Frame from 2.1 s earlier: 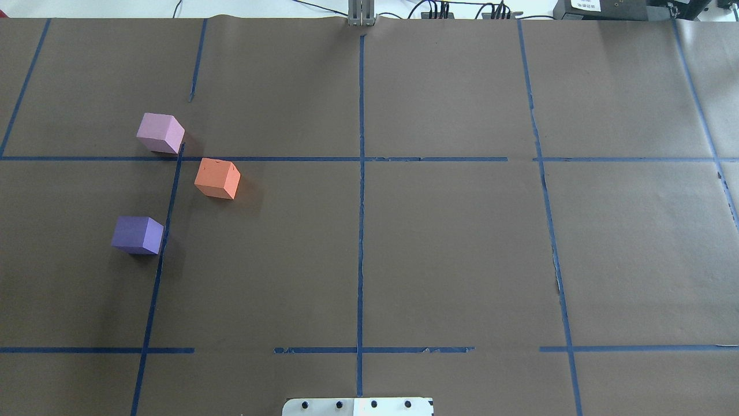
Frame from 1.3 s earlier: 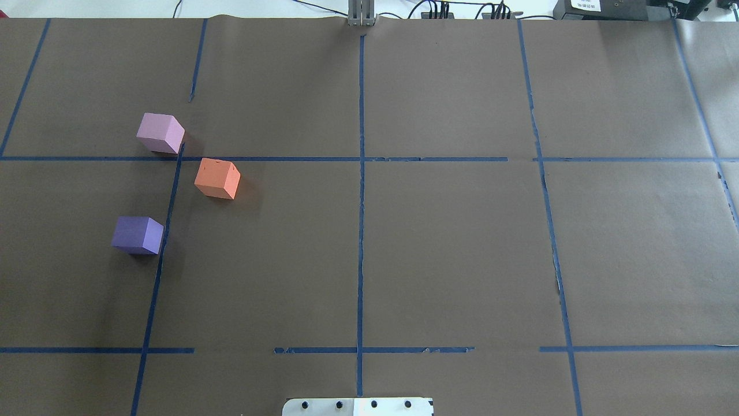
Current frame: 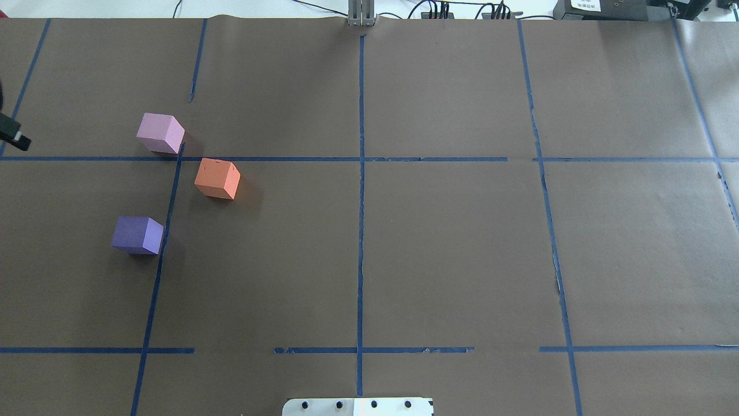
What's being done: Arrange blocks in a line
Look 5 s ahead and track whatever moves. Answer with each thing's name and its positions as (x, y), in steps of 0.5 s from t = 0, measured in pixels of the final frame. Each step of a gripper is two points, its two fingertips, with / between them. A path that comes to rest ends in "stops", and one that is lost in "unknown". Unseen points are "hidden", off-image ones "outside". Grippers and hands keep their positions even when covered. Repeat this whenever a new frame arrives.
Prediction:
orange block: (217, 178) (217, 178) (217, 178) (217, 178) (217, 178) (217, 178) (217, 178) (218, 178) (217, 173) (187, 145) (131, 142)
robot's left gripper: outside/(22, 146) (115, 154)/(158, 156) (167, 164)/(208, 169) (180, 165)/(221, 166) (189, 170)/(229, 170) (195, 178)/(234, 179) (194, 180)/(234, 181) (197, 180)/(234, 182) (206, 180)/(233, 182) (174, 138)/(201, 139) (115, 145)/(142, 149)

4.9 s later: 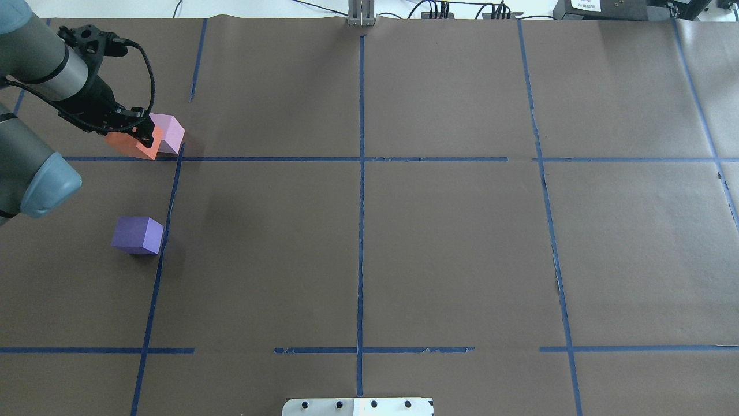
orange block: (135, 138) (121, 158) (124, 165) (133, 171) (144, 178) (146, 180) stops
robot's left gripper: (122, 140)/(150, 144) (106, 162)/(133, 166) (109, 167)/(135, 170) (122, 174)/(147, 176) (132, 181)/(157, 183) (133, 184)/(158, 185) (134, 185)/(158, 186) (134, 187)/(161, 188) (127, 185)/(165, 187) (125, 180)/(165, 182) (118, 169)/(160, 171)

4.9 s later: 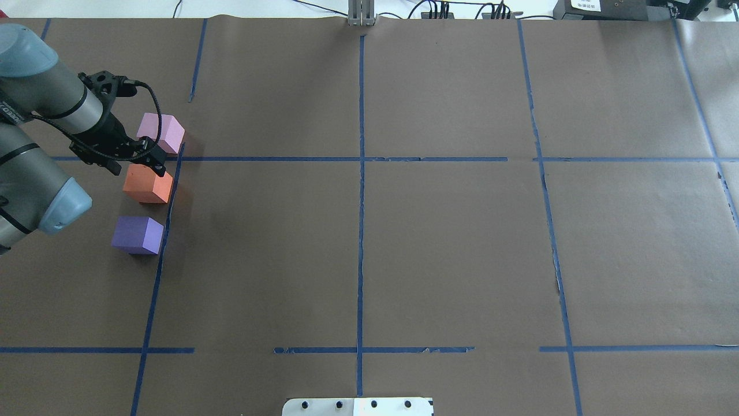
robot's left gripper: (121, 172)/(161, 174) (101, 151)/(144, 152) (47, 135)/(95, 135) outside/(11, 137) outside outside outside outside stops

